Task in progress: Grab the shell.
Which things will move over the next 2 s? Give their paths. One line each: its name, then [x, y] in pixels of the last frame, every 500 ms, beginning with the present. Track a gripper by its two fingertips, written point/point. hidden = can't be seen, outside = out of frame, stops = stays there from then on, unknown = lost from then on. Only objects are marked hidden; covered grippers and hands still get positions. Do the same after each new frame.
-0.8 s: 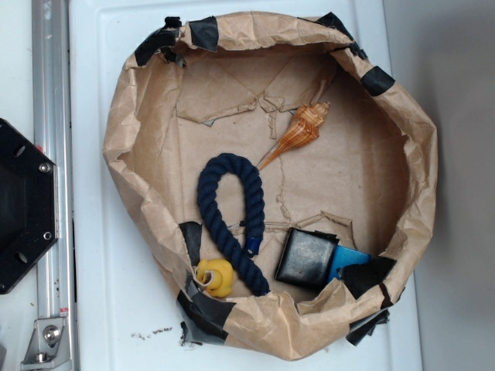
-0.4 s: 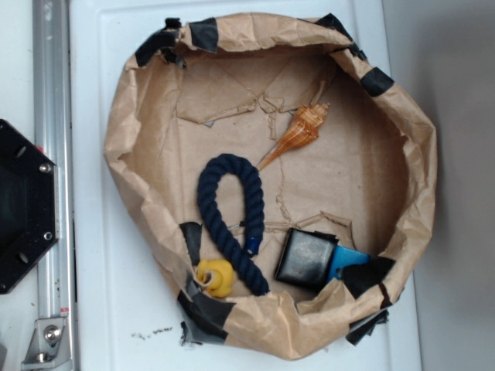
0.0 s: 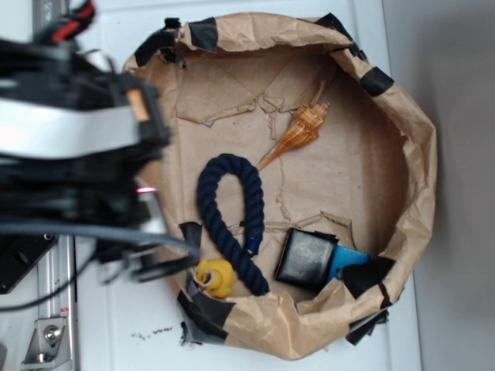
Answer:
orange spiral seashell: [300, 131] [300, 131] [300, 131] [293, 134] [286, 138]
black robot gripper: [152, 226]/[108, 74] [221, 204]/[181, 78] [291, 182]/[254, 82] [312, 175]/[283, 94] [306, 176]/[282, 104]

